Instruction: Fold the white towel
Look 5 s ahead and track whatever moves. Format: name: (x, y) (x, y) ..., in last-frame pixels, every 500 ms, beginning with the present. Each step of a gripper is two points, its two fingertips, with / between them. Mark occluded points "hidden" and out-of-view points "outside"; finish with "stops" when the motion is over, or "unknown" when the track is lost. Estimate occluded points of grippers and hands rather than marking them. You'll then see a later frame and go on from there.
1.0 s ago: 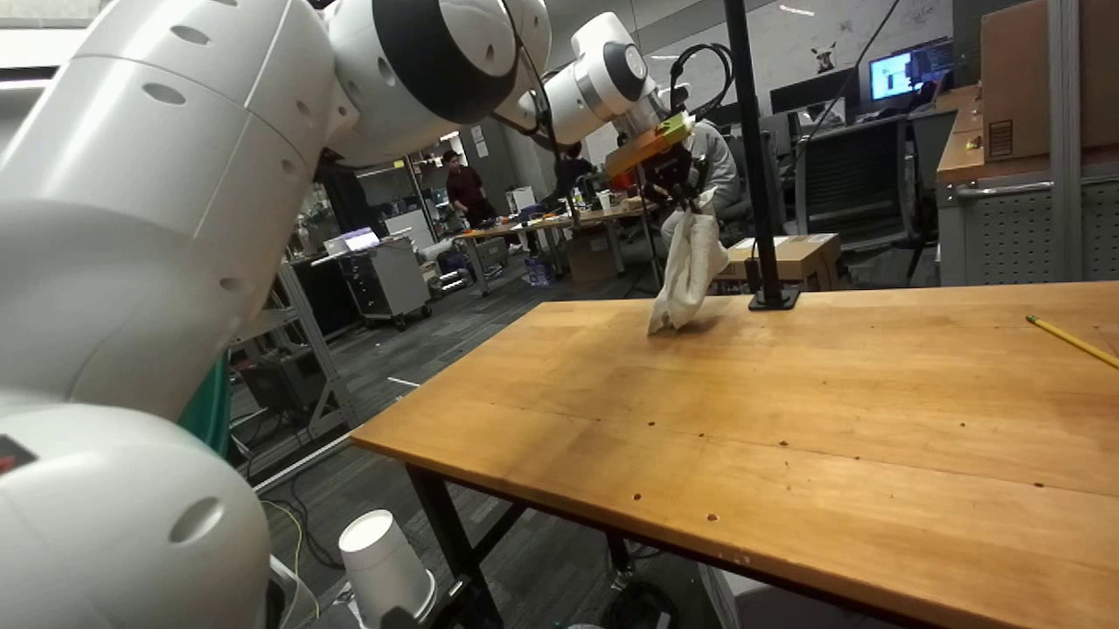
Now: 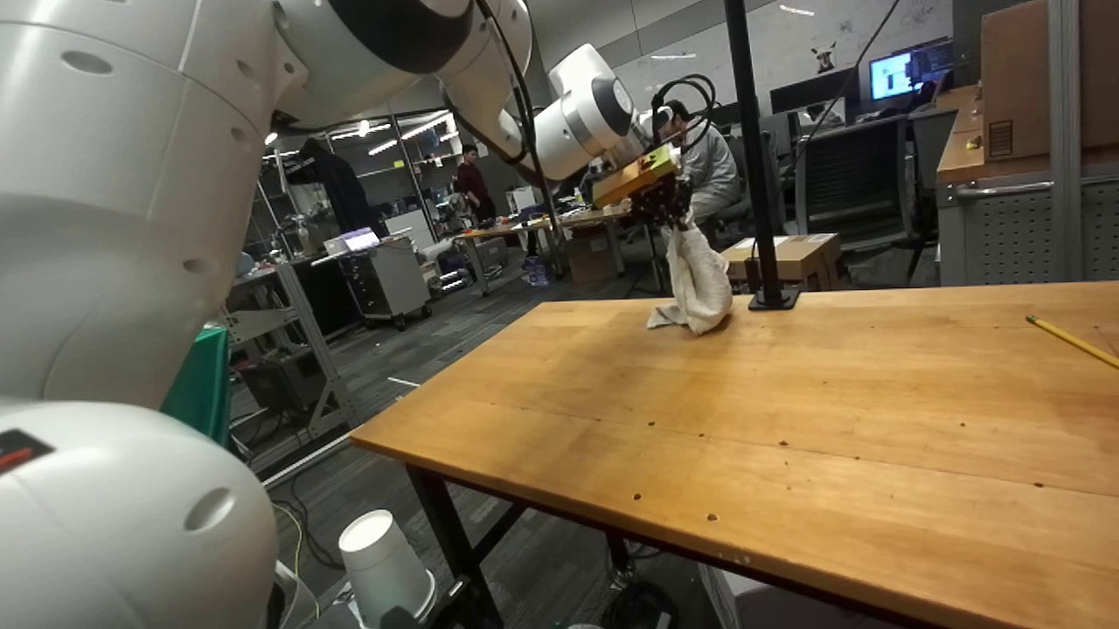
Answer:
white towel: (698, 283) (699, 286) (670, 303) (661, 327) (663, 334) (668, 338) stops
gripper: (686, 233)/(682, 234) (693, 237)/(690, 239) (652, 255)/(648, 257) (626, 306)/(622, 308) (650, 331)/(647, 333) (669, 348)/(665, 350) (695, 341)/(668, 349) (709, 301)/(659, 318) (704, 248)/(654, 268) (707, 233)/(656, 246) (727, 238)/(674, 239)

